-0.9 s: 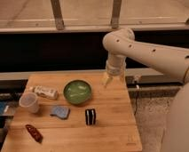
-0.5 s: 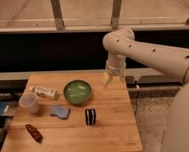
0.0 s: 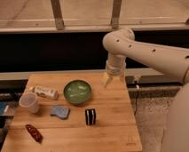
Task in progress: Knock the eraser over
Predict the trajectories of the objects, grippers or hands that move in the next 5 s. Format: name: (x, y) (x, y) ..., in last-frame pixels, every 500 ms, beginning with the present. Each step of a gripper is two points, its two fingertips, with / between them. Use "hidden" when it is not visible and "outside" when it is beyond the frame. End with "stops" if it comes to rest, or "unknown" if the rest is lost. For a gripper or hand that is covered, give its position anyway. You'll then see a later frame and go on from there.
black and white striped eraser: (91, 117) (91, 117) (91, 117) (91, 117) (91, 117) (91, 117) (91, 117) (91, 117) (88, 115) (88, 111) (94, 109)
robot's right gripper: (104, 87)/(120, 81) (104, 87)/(120, 81) (109, 86)/(116, 83) (110, 88)/(111, 88) (108, 102)/(109, 102) (106, 106)/(107, 105) (104, 112)/(105, 112) (101, 123)/(103, 123) (96, 122)/(97, 121) (85, 110)/(86, 110) (92, 101)/(94, 100)

